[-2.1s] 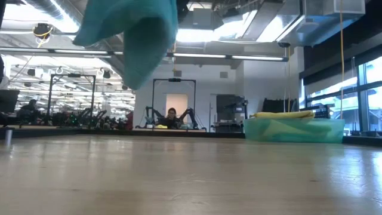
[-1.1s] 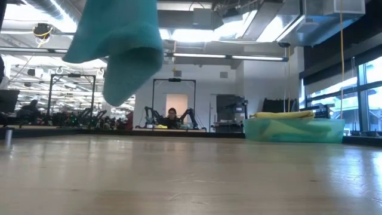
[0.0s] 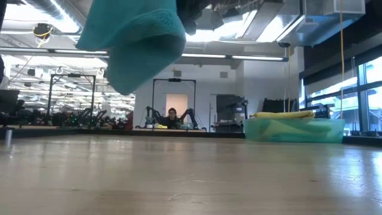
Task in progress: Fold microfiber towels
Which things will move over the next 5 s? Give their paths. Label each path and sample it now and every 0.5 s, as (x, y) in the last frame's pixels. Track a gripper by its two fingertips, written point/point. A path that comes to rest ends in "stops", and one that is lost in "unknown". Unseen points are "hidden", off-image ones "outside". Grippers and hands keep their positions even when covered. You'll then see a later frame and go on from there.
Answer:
teal microfiber towel: (135, 35) (138, 36) (144, 57) (158, 74) (168, 82) (177, 77) (205, 110) (245, 128) (227, 96) (214, 81) (213, 75)
robot's left gripper: outside outside outside outside (141, 15)/(141, 15) outside (52, 1)/(52, 1) (89, 8)/(89, 8) outside outside (220, 16)/outside
robot's right gripper: (149, 26)/(152, 33) (166, 47)/(166, 47) (180, 38)/(180, 38) (204, 22)/(204, 22) (208, 48)/(208, 48) (240, 35)/(240, 36) (320, 39)/(319, 39) (246, 36)/(246, 36) outside outside outside

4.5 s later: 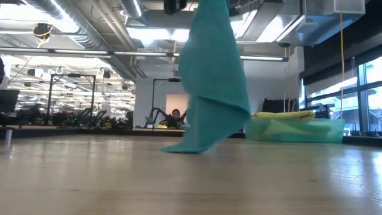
teal microfiber towel: (214, 81) (213, 75) (212, 70) (212, 64) (199, 30) (211, 33) (198, 29) (201, 30) (203, 34) (204, 38) (203, 42)
robot's left gripper: outside (220, 16)/outside (202, 33)/(206, 14) (192, 34)/(197, 22) outside outside outside (210, 1)/outside (212, 2)/outside (210, 10)/(216, 4) (196, 1)/(196, 1)

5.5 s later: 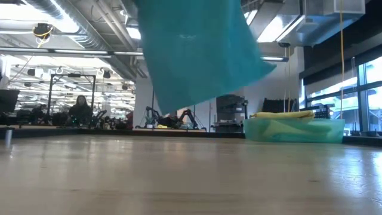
teal microfiber towel: (197, 47) (186, 48) (173, 56) (180, 72) (186, 88) (187, 101) (175, 120) (173, 132) (180, 136) (183, 140) (185, 144)
robot's left gripper: outside outside outside (120, 6)/(120, 6) (101, 28)/(101, 28) (62, 31)/(62, 31) (55, 78)/(55, 78) (79, 94)/(79, 94) (94, 99)/(94, 99) (103, 102)/(104, 100) (68, 93)/(68, 86)
robot's right gripper: outside outside (233, 2)/(233, 2) (220, 30)/(220, 30) (255, 46)/(255, 46) (319, 45)/(318, 45) (277, 80)/(276, 80) (297, 128)/(295, 129) (294, 137)/(293, 137) (280, 134)/(278, 136) (295, 116)/(287, 125)

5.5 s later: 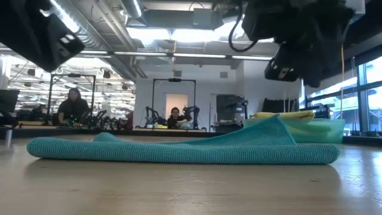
teal microfiber towel: (186, 149) (186, 149) (188, 149) (193, 149) (195, 149) (195, 149) (195, 149) (196, 149) (199, 150) (202, 150) (207, 150)
robot's left gripper: (52, 68)/(37, 59) (55, 131)/(18, 126) (47, 157)/(2, 157) (69, 153)/(49, 153) (102, 125)/(102, 124) (86, 134)/(86, 134) (71, 140)/(68, 138) (35, 127)/(7, 122) (67, 125)/(39, 124) (60, 162)/(32, 168) (57, 161)/(38, 165)
robot's right gripper: (332, 69)/(316, 85) (326, 43)/(314, 58) (314, 26)/(305, 42) (273, 9)/(267, 26) (270, 31)/(264, 47) (282, 102)/(274, 115) (311, 111)/(301, 126) (346, 93)/(323, 100) (335, 133)/(295, 130) (347, 177)/(314, 165) (330, 171)/(329, 171)

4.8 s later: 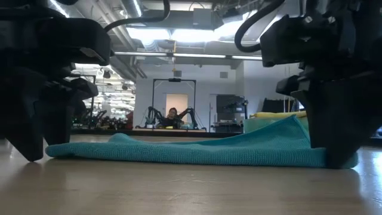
teal microfiber towel: (204, 150) (210, 149) (192, 118) (188, 67) (182, 70) (180, 59) (176, 56) (164, 85) (164, 98) (162, 104) (161, 109)
robot's left gripper: (56, 165)/(29, 171) (62, 155)/(57, 156) (51, 108)/(51, 108) (94, 48)/(94, 48) (99, 46)/(99, 46) (100, 53)/(100, 53) (105, 49)/(105, 49) (97, 58)/(97, 58) (87, 85)/(87, 85) (73, 84)/(73, 84) (76, 81)/(76, 81)
robot's right gripper: (334, 173)/(321, 168) (338, 165)/(336, 164) (312, 96)/(311, 97) (265, 29)/(265, 30) (262, 36)/(262, 36) (244, 60)/(244, 60) (233, 35)/(233, 35) (222, 55)/(222, 55) (219, 73)/(219, 73) (244, 56)/(243, 56) (231, 87)/(230, 87)

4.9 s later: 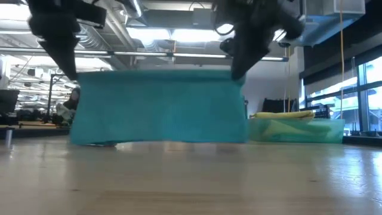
teal microfiber towel: (159, 107) (170, 117) (180, 127) (188, 135) (186, 133) (183, 130) (180, 125) (178, 120) (175, 115) (174, 113) (172, 112)
robot's left gripper: (71, 80)/(71, 80) (76, 85)/(76, 85) (41, 71)/(41, 71) (55, 71)/(55, 71) (119, 51)/(119, 49) (168, 71)/(174, 59) (203, 26)/(208, 12) (198, 28)/(202, 16) (206, 39)/(212, 28) (203, 48)/(209, 37) (201, 50)/(206, 43)
robot's right gripper: (236, 79)/(236, 79) (229, 95)/(229, 95) (272, 105)/(271, 106) (236, 89)/(235, 89) (233, 85)/(232, 85) (238, 83)/(238, 83) (210, 37)/(210, 37) (210, 39)/(210, 39) (209, 40)/(209, 40) (204, 34)/(204, 34) (210, 39)/(210, 39)

